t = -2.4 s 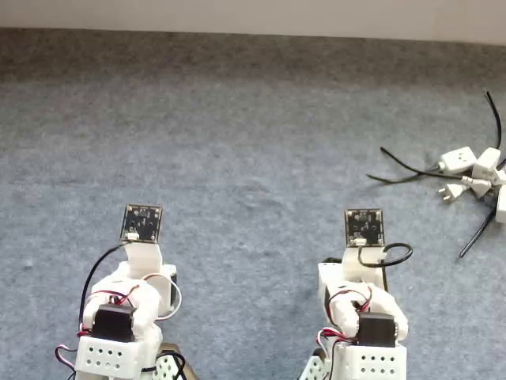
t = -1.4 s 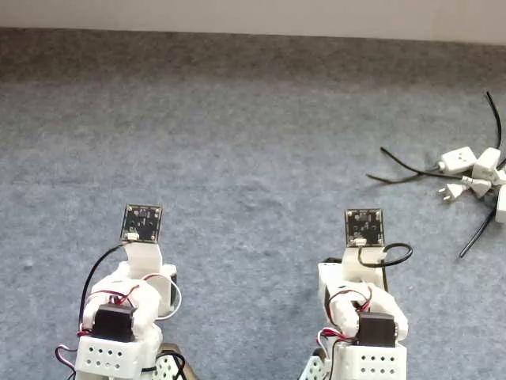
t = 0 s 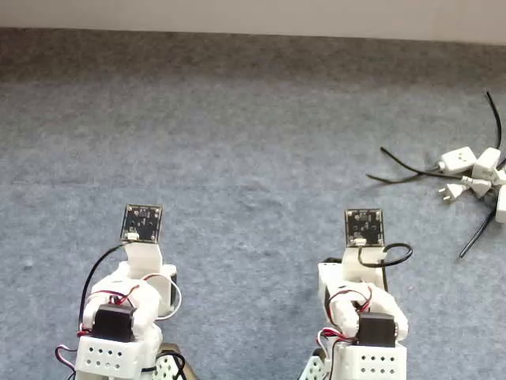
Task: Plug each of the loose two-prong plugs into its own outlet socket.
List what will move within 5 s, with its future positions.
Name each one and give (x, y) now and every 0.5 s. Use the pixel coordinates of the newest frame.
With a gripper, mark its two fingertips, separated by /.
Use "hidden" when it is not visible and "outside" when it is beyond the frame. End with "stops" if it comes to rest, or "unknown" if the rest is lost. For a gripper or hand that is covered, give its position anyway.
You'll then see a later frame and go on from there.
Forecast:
left gripper: (152, 282)/(160, 283) (152, 282)/(160, 283) (152, 282)/(160, 283) (152, 282)/(160, 283) (152, 282)/(160, 283) (152, 281)/(160, 282) (154, 277)/(162, 278) (157, 273)/(164, 274) (159, 263)/(167, 263) stops
right gripper: (351, 282)/(343, 282) (351, 282)/(343, 282) (351, 282)/(343, 282) (351, 282)/(343, 282) (351, 282)/(343, 282) (363, 280)/(355, 280) (424, 273)/(417, 270) (485, 266)/(478, 260) outside outside outside

